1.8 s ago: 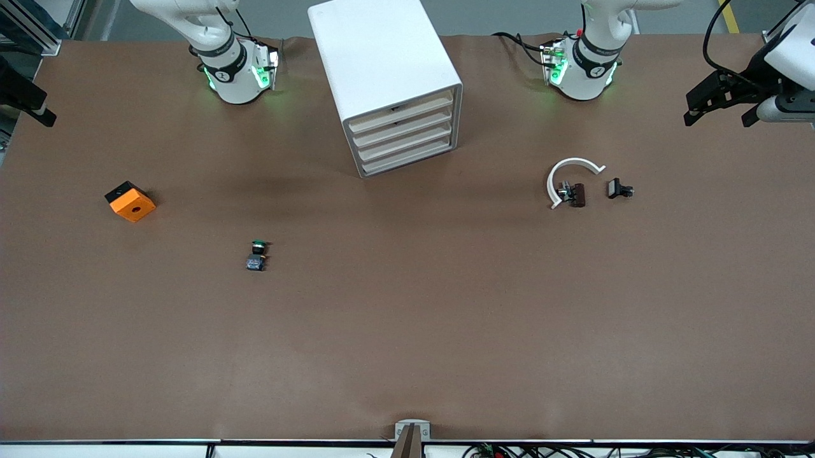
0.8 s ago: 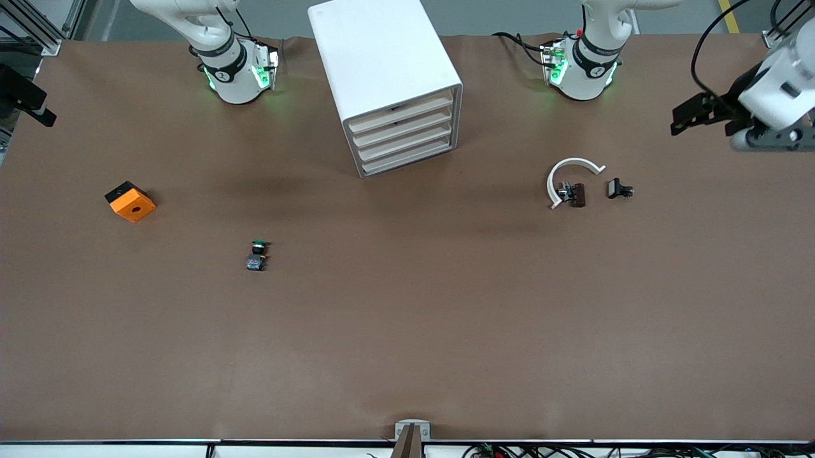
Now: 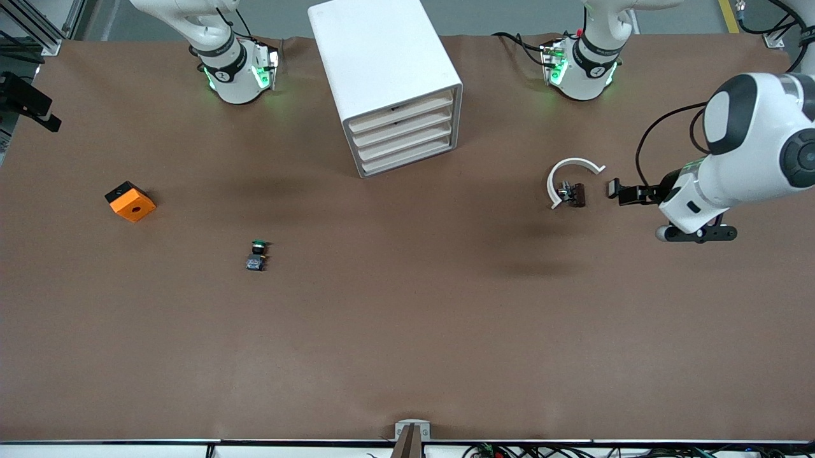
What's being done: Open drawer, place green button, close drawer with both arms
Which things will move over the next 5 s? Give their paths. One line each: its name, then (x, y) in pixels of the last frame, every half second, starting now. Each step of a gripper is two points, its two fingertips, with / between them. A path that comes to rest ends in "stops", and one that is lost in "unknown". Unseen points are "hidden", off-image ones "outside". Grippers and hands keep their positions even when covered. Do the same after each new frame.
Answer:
robot's left gripper: (622, 201)/(663, 200) (559, 213)/(595, 204) (505, 215)/(530, 189) (480, 215)/(494, 183) (467, 187)/(478, 158) (455, 182)/(459, 155) (446, 169)/(447, 147) (439, 152)/(440, 136) (433, 143)/(433, 128) (430, 137)/(430, 129) (429, 134)/(429, 130)
robot's right gripper: (0, 123)/(57, 127) (9, 133)/(64, 136) (37, 162)/(88, 165) (55, 181)/(104, 183) (117, 215)/(159, 218) (180, 226)/(217, 230) (213, 237)/(247, 241) (231, 250)/(263, 254) (243, 258)/(274, 264) stops

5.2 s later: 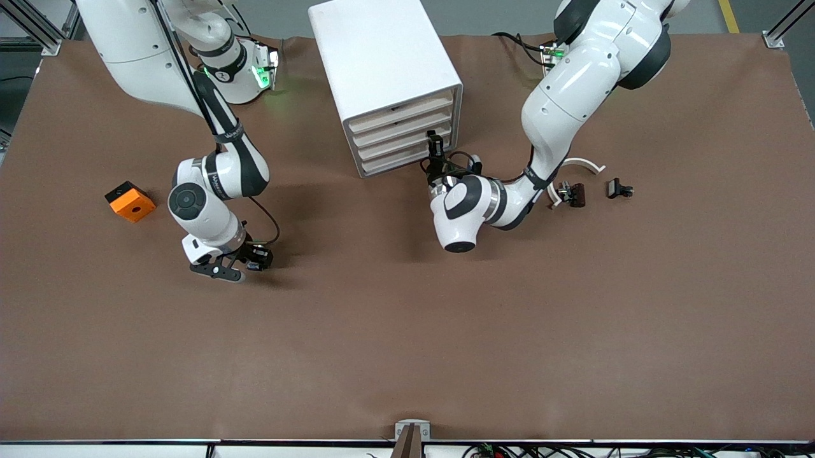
green push button: (257, 256) (258, 251) (260, 234) (307, 207) (369, 177) (403, 175) (416, 172) stops
white drawer: (395, 117) (399, 127) (408, 147) (413, 159) (416, 168) stops
robot's left gripper: (429, 134)/(430, 130) (434, 144)/(434, 140) (445, 167)/(445, 163) (456, 188)/(456, 184) (457, 195)/(456, 180) (457, 202)/(457, 177) (459, 206)/(465, 177) (466, 219)/(485, 187) (462, 262)/(485, 233) (438, 259)/(468, 241) (414, 250)/(446, 240)
robot's right gripper: (243, 260)/(265, 265) (248, 262)/(261, 266) (240, 243)/(254, 249) (315, 203)/(329, 211) (361, 180)/(375, 187) (390, 179)/(403, 186) (405, 177)/(418, 183) (403, 173)/(430, 189) (358, 192)/(392, 209) (240, 209)/(281, 222) (120, 206)/(167, 208)

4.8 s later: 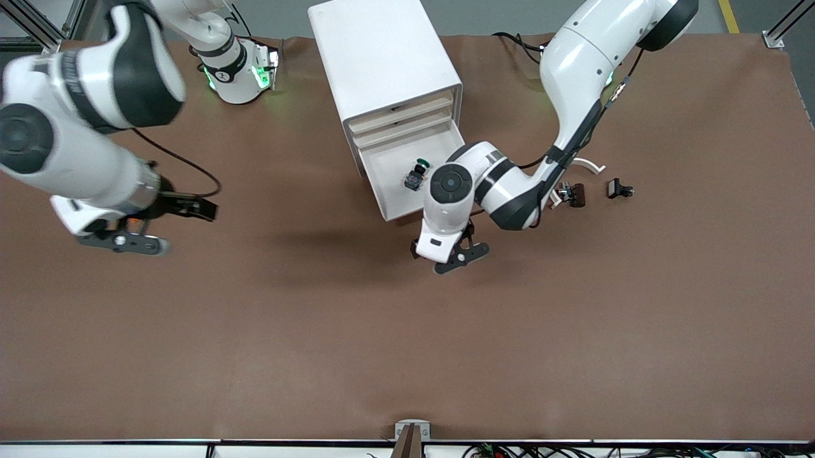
green push button: (416, 174) (416, 174) (416, 173) (412, 164) (404, 147) hidden hidden hidden hidden hidden hidden
white drawer: (416, 168) (416, 168) (416, 167) (412, 158) (404, 140) (398, 126) (396, 120) stops
robot's left gripper: (425, 255)/(457, 240) (411, 240)/(442, 230) (418, 216)/(449, 205) (413, 202)/(444, 191) (403, 186)/(433, 174) (390, 170)/(420, 156) (384, 157)/(413, 143) (383, 160)/(412, 145) (416, 195)/(445, 176) (484, 224)/(518, 206) (561, 205)/(603, 195)
robot's right gripper: (169, 210)/(215, 217) (73, 198)/(122, 197) (26, 177)/(76, 177) (9, 171)/(62, 171) (12, 167)/(64, 171) outside/(47, 135) outside/(51, 131) (17, 119)/(67, 122) stops

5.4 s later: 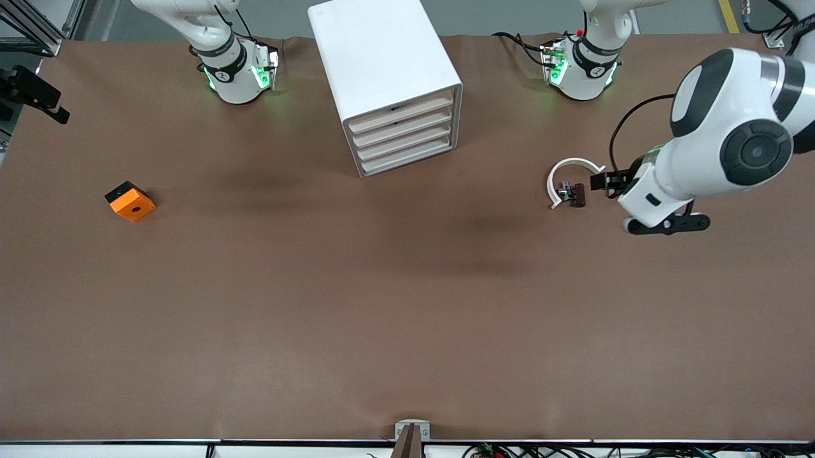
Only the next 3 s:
robot's left gripper: (598, 185)/(643, 181) (620, 160)/(667, 158) (639, 142)/(689, 138) (653, 130)/(705, 126) (658, 129)/(711, 126) (693, 130)/(746, 127) (678, 129)/(732, 127)

